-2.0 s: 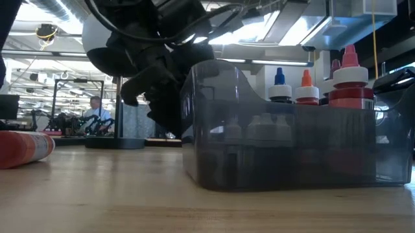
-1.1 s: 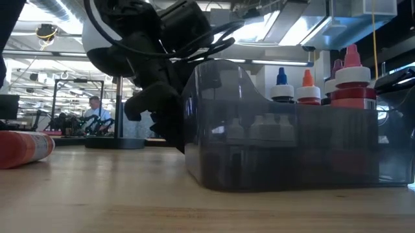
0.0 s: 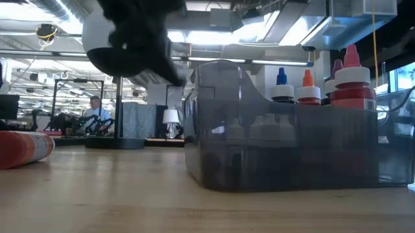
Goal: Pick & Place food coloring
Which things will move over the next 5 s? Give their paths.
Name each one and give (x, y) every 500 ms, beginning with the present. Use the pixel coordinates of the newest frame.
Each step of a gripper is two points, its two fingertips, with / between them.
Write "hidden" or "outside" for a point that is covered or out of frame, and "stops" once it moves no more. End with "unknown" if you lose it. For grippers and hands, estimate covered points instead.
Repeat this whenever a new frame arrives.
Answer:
small dark bottle with white cap: hidden hidden hidden hidden hidden hidden hidden hidden (245, 24) (241, 83) (244, 131)
robot's left gripper: (180, 84)/(180, 85) outside outside outside outside outside outside outside (184, 2)/outside (184, 5)/outside (184, 6)/outside
robot's right gripper: outside outside outside outside outside outside outside outside outside/(245, 5) (243, 73)/(238, 75) (247, 110)/(241, 110)

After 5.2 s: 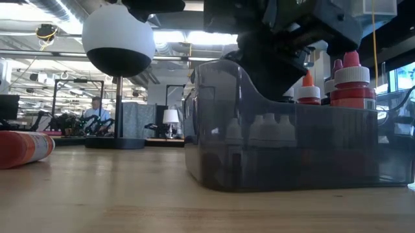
large orange food coloring bottle: (21, 149) (21, 149) (21, 149) (21, 149) (21, 149) (21, 149) (21, 149) (21, 149) (21, 149) (21, 149) (39, 144)
robot's left gripper: (184, 6)/outside (184, 6)/outside (184, 6)/outside outside outside (152, 10)/outside (88, 101)/(89, 87) (65, 113)/(87, 106) (63, 111)/(92, 104) (35, 126)/(69, 123) (15, 154)/(50, 155)
robot's right gripper: (248, 116)/(242, 116) (249, 119)/(241, 118) (242, 98)/(233, 99) outside (368, 7)/(351, 13) outside outside outside outside outside (373, 13)/(352, 17)

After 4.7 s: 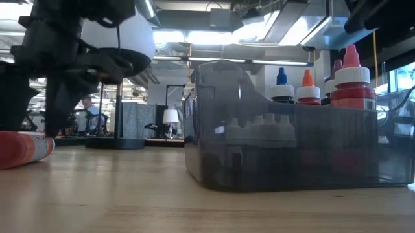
large orange food coloring bottle: (21, 149) (55, 140) (89, 131) (178, 110) (252, 98) (265, 116) (268, 121) stops
robot's left gripper: (16, 138)/(53, 138) (21, 168)/(46, 169) (103, 140)/(114, 137) (225, 75)/(232, 71) (259, 96)/(264, 92) (277, 116)/(282, 114) (280, 122)/(285, 121) stops
robot's right gripper: (373, 12)/(353, 16) (373, 13)/(352, 17) (372, 11)/(352, 15) (355, 11)/(338, 17) (349, 3)/(335, 13) (343, 1)/(330, 10) outside/(330, 9) (308, 9)/(299, 26) (283, 22)/(279, 35) (278, 81)/(274, 85) (277, 99)/(272, 102)

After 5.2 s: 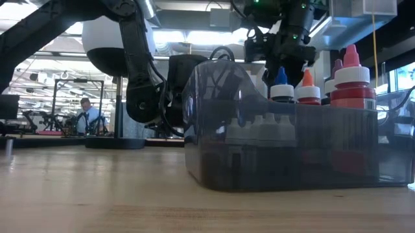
large orange food coloring bottle: (270, 124) (270, 124) (270, 117) (277, 71) (300, 10) (308, 37) (326, 81) (317, 105) (310, 118) (308, 120) (307, 120)
large pink food coloring bottle: (353, 116) (353, 116) (353, 116) (353, 116) (353, 116) (355, 117) (366, 117) stops
robot's left gripper: (279, 124)/(288, 122) (279, 124)/(288, 122) (279, 124)/(288, 122) (278, 130)/(287, 130) (278, 130)/(287, 130) (278, 131)/(287, 131) (278, 131)/(287, 131) (278, 131)/(287, 131) (277, 134)/(286, 134) (277, 135)/(286, 134) (275, 99)/(279, 93)
robot's right gripper: (275, 102)/(271, 104) (273, 107)/(270, 108) (275, 105)/(272, 106) (275, 45)/(273, 48) outside outside/(303, 10) (343, 24)/(322, 34) (322, 70)/(307, 72) (320, 81)/(303, 81) (312, 61)/(289, 63) outside

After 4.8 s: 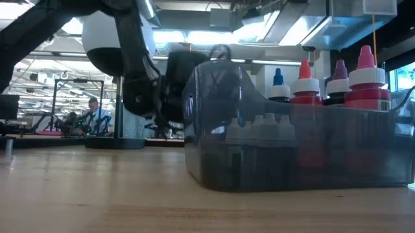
small brown bottle with white cap: hidden hidden hidden hidden hidden hidden hidden (9, 174) (47, 204) (83, 221) (65, 219)
robot's left gripper: (277, 125)/(285, 123) (243, 79)/(243, 69) (98, 79)/(90, 63) outside outside outside outside outside (20, 125)/(20, 125) (30, 125)/(29, 125) (47, 123)/(46, 123)
robot's right gripper: outside outside (363, 35)/(355, 36) (356, 40)/(349, 39) (353, 37)/(347, 36) stops

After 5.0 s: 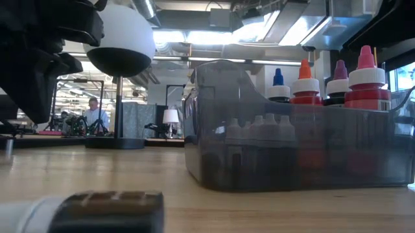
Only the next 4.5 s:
robot's left gripper: (47, 123)/(46, 123) (59, 120)/(57, 120) (79, 115)/(73, 114) (95, 109)/(89, 106) (106, 100)/(96, 88) (163, 20)/(150, 0) outside outside outside outside
robot's right gripper: (354, 37)/(347, 36) (354, 37)/(347, 36) (353, 37)/(347, 36) (353, 37)/(347, 36) (353, 37)/(347, 36) (353, 37)/(347, 36) (356, 40)/(349, 38) (360, 43)/(352, 43) stops

